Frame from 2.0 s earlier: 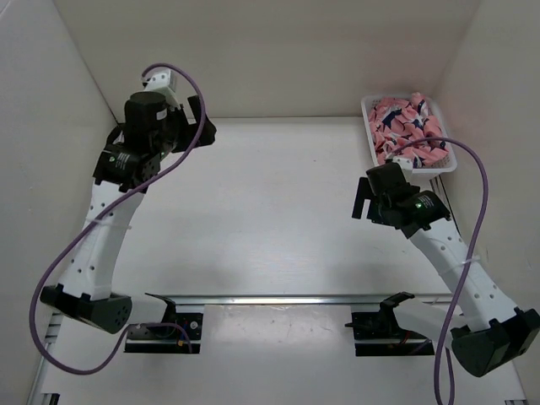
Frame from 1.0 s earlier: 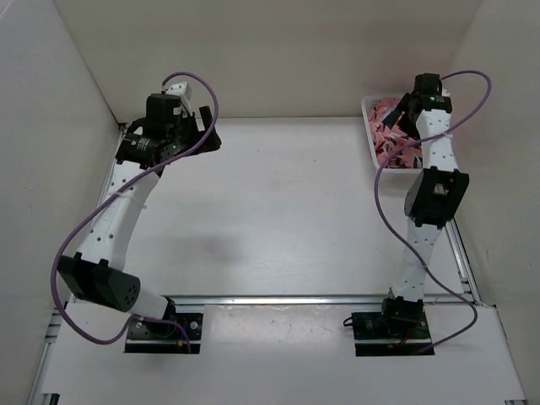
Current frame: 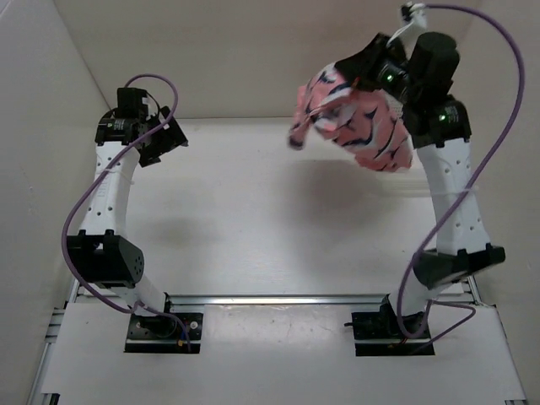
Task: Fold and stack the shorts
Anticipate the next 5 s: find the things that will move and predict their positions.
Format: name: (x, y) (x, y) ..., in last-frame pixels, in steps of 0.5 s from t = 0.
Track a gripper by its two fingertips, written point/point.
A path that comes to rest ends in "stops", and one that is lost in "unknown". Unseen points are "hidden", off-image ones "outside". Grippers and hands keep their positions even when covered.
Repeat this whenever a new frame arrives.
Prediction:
pink shark-print shorts: (356, 118) (282, 240) (278, 243) (277, 239) (265, 215) (259, 202) (259, 202) (259, 202) (259, 202) (259, 202) (263, 195)
robot's left gripper: (161, 158)/(186, 144) (166, 180)/(190, 166) (181, 218)/(204, 204) (210, 229)/(210, 229) (220, 161)/(221, 160) (190, 172)/(207, 163) (189, 276)/(209, 259) (199, 280)/(217, 264) (205, 280)/(217, 271) (203, 285)/(216, 275) (212, 254)/(212, 254)
robot's right gripper: (337, 64)/(337, 64) (297, 218)/(318, 217) (315, 185)/(335, 188) (351, 224)/(375, 236) (340, 221)/(358, 231) (325, 229)/(325, 229) (322, 214)/(338, 224) (328, 220)/(343, 231) (327, 220)/(341, 230) (326, 221)/(340, 231) (328, 224)/(328, 224)

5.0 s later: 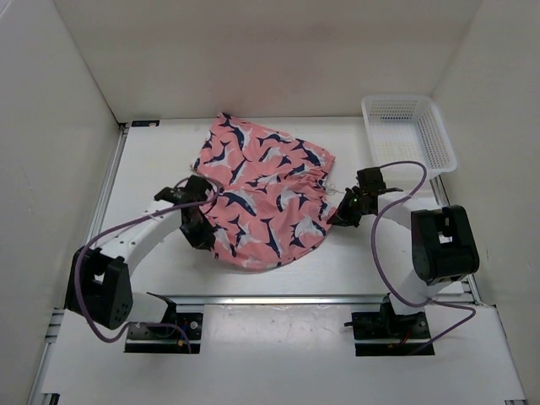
pink shark-print shorts: (263, 195) (270, 160) (244, 202) (249, 215) (262, 207) (259, 203) (274, 228) (277, 240) (278, 242) (278, 242) (279, 235)
robot's left gripper: (211, 248)/(211, 248) (160, 141)/(160, 141) (74, 149)/(74, 149) (163, 75)/(163, 75) (197, 117)/(197, 117) (185, 131)/(185, 131) (210, 231)/(210, 231) (218, 268)/(218, 268) (201, 250)/(224, 238) (198, 243)/(212, 236) (211, 235)/(221, 231)
robot's right gripper: (328, 222)/(328, 222) (353, 160)/(353, 160) (389, 165)/(389, 165) (354, 153)/(354, 153) (328, 164)/(328, 164) (330, 164)/(330, 164) (354, 214)/(354, 214) (360, 236)/(360, 236) (353, 235)/(377, 251) (347, 243)/(359, 255) (360, 230)/(360, 230)

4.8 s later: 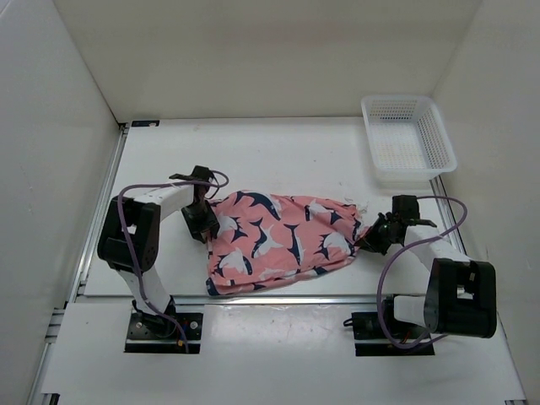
pink shark-print shorts: (278, 241) (278, 224) (264, 233) (251, 237) (245, 238) (245, 238) (244, 234) (242, 229) (242, 229) (242, 229) (262, 208)
robot's left gripper: (205, 241)/(215, 237) (212, 231)/(223, 226) (212, 232)/(217, 229) (208, 230)/(212, 227) (184, 216)/(202, 206) (226, 209)/(226, 209) (227, 224)/(227, 224) (219, 180)/(228, 179) (213, 210)/(217, 209) (250, 222)/(252, 222) (263, 187)/(273, 186)
robot's right gripper: (357, 244)/(357, 244) (338, 193)/(338, 193) (269, 218)/(269, 218) (236, 236)/(236, 236) (219, 239)/(237, 220) (297, 221)/(297, 221) (273, 226)/(273, 226) (277, 183)/(302, 183) (356, 181)/(384, 191) (356, 195)/(384, 205) (363, 196)/(392, 208)

